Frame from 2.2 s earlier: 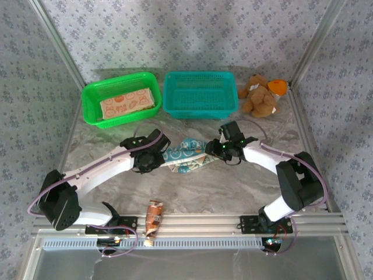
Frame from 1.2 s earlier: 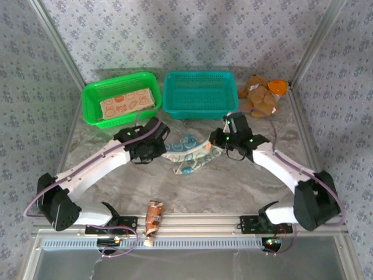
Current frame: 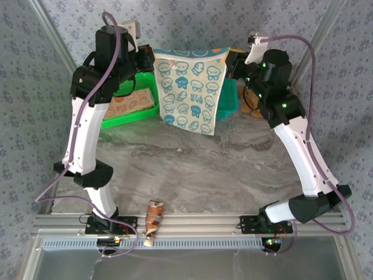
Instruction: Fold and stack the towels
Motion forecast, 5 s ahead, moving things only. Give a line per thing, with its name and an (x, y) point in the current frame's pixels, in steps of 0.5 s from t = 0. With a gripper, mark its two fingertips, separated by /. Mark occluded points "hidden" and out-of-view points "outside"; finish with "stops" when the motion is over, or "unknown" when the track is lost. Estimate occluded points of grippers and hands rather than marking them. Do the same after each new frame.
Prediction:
teal rabbit-print towel: (189, 89) (193, 98) (196, 131) (195, 148) (195, 153) (196, 157) (196, 160) (196, 162) stops
robot's left gripper: (150, 53)/(150, 53) (150, 70)/(150, 70) (148, 99)/(148, 99) (158, 99)/(158, 99) (166, 108)/(166, 108) (165, 133)/(165, 133) (165, 155)/(165, 155) (167, 168)/(167, 168) (168, 173)/(168, 173) (168, 178)/(168, 178) (165, 170)/(165, 170)
robot's right gripper: (229, 52)/(230, 52) (233, 65)/(233, 65) (240, 99)/(240, 99) (226, 96)/(226, 96) (221, 105)/(222, 105) (223, 133)/(223, 133) (224, 154)/(224, 154) (227, 164)/(227, 164) (227, 173)/(227, 173) (226, 180)/(226, 180) (226, 171)/(226, 171)

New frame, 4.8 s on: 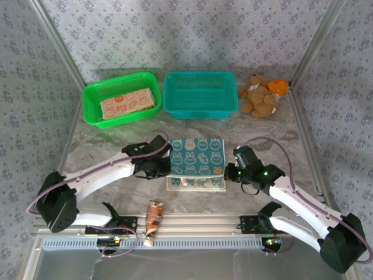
teal rabbit-print towel: (196, 164) (196, 165) (196, 166) (197, 167) (197, 167) (197, 167) (197, 166) (196, 172) (196, 177) stops
robot's left gripper: (166, 173)/(166, 173) (164, 172)/(164, 172) (167, 182)/(167, 182) (161, 184)/(170, 182) (173, 158)/(173, 157) (176, 147)/(176, 147) (174, 146)/(174, 146) (172, 151)/(172, 151) (168, 156)/(170, 155) (164, 152)/(169, 150) (164, 153)/(169, 152)
robot's right gripper: (226, 173)/(226, 173) (226, 174)/(226, 174) (226, 186)/(226, 186) (223, 186)/(230, 187) (223, 168)/(226, 168) (215, 142)/(216, 142) (217, 142)/(218, 142) (218, 150)/(220, 150) stops

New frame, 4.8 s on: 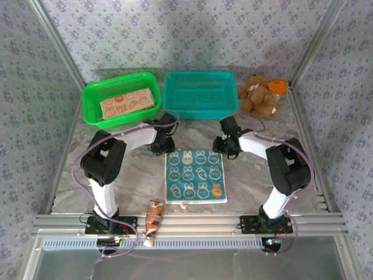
teal rabbit-print towel: (195, 177) (194, 177) (195, 174) (197, 156) (199, 158) (199, 163) (199, 164) stops
robot's left gripper: (164, 153)/(169, 152) (165, 153)/(167, 152) (169, 150)/(169, 150) (169, 131)/(169, 131) (170, 136)/(170, 136) (172, 150)/(172, 150) (172, 156)/(172, 156) (173, 165)/(173, 165) (168, 169)/(176, 169) (170, 169)/(174, 169) (170, 176)/(172, 176)
robot's right gripper: (216, 149)/(222, 150) (219, 149)/(221, 150) (219, 144)/(219, 144) (225, 129)/(225, 129) (228, 136)/(228, 136) (231, 149)/(231, 149) (231, 156)/(231, 156) (232, 167)/(232, 167) (229, 170)/(235, 171) (228, 167)/(230, 167) (227, 174)/(228, 174)

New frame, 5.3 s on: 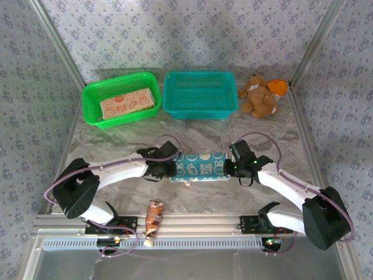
teal rabbit-print towel: (199, 167) (199, 167) (200, 167) (201, 167) (187, 163) (165, 144) (145, 114) (142, 92) (143, 87) (152, 86) (154, 83)
robot's left gripper: (165, 172)/(172, 171) (168, 169)/(178, 166) (171, 170)/(181, 168) (179, 167)/(179, 167) (166, 162)/(166, 162) (154, 134)/(154, 134) (137, 94)/(137, 94) (129, 71)/(129, 71) (136, 69)/(137, 69) (150, 68)/(150, 68) (153, 65)/(153, 65)
robot's right gripper: (226, 169)/(227, 169) (220, 164)/(222, 164) (219, 165)/(221, 165) (218, 164)/(225, 164) (218, 152)/(237, 155) (220, 143)/(239, 146) (221, 140)/(240, 143) (222, 137)/(242, 140) (225, 137)/(245, 141) (228, 138)/(248, 142) (227, 139)/(247, 144)

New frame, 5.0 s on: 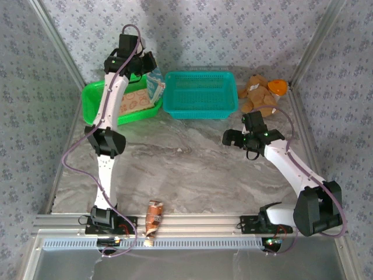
teal rabbit-print towel: (154, 83) (148, 85) (148, 85) (149, 84) (150, 81) (150, 83) (147, 84) (139, 88) (130, 95) (126, 99) (124, 102)
robot's left gripper: (153, 65)/(153, 65) (141, 67)/(141, 67) (129, 73)/(129, 73) (145, 64)/(145, 64) (144, 62)/(145, 62) (145, 64)/(145, 64) (142, 67)/(142, 67) (127, 80)/(127, 80) (112, 91)/(112, 91) (108, 95)/(108, 95) (103, 103)/(107, 102)

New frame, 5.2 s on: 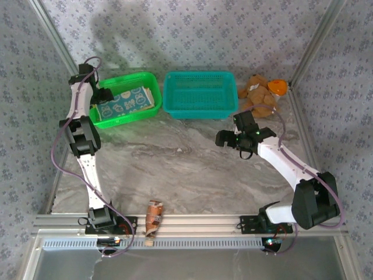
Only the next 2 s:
robot's left gripper: (96, 106)/(109, 101) (98, 100)/(117, 92) (101, 134)/(122, 124) (86, 154)/(107, 144) (97, 140)/(117, 135)
robot's right gripper: (220, 141)/(240, 145) (224, 139)/(244, 143) (241, 138)/(263, 143) (250, 138)/(271, 140) (249, 136)/(270, 137)

